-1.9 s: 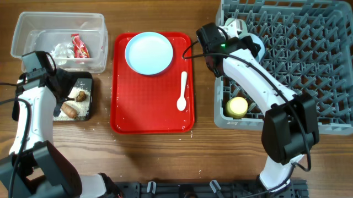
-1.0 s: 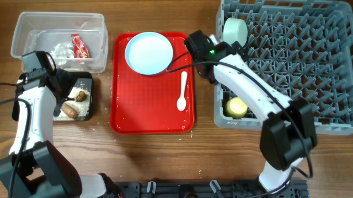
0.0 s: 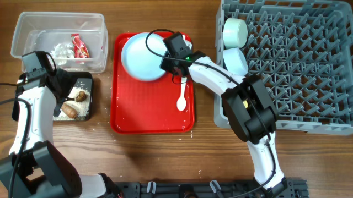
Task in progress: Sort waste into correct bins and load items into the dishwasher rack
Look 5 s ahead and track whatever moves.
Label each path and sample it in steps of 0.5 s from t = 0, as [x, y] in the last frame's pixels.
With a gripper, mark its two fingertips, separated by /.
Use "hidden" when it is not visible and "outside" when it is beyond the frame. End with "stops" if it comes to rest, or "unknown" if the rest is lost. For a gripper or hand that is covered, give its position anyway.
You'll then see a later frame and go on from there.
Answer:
light blue plate: [145, 57] [157, 39] [240, 21] [264, 47] [269, 52] stops
white plastic spoon: [183, 92] [183, 92] [183, 92] [183, 92] [183, 92] [183, 92] [183, 92] [183, 92] [183, 92] [183, 92] [192, 91]
robot's right gripper: [168, 65]/[168, 65] [183, 45]/[183, 45] [302, 22]/[302, 22] [284, 34]/[285, 34] [250, 39]/[277, 31] [175, 49]/[188, 48] [178, 70]/[192, 70] [179, 86]/[191, 83] [177, 92]/[186, 89] [181, 93]/[185, 91] [183, 90]/[185, 90]

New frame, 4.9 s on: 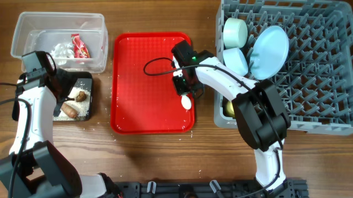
white plastic spoon: [184, 91] [225, 91] [265, 90] [269, 98] hidden hidden hidden [268, 100] stops
robot's left gripper: [56, 106]/[70, 82] [56, 106]/[70, 82] [56, 106]/[70, 82] [56, 106]/[70, 82] [56, 106]/[70, 82] [56, 106]/[70, 82] [56, 106]/[70, 82] [56, 106]/[70, 82] [56, 106]/[70, 82] [68, 106]/[86, 82] [91, 103]/[115, 96]
robot's right gripper: [182, 91]/[184, 91] [226, 50]/[228, 50] [281, 82]/[282, 84] [278, 85]/[282, 93] [230, 88]/[263, 90] [230, 72]/[263, 73] [241, 94]/[268, 94] [241, 104]/[270, 99] [238, 105]/[267, 99] stops

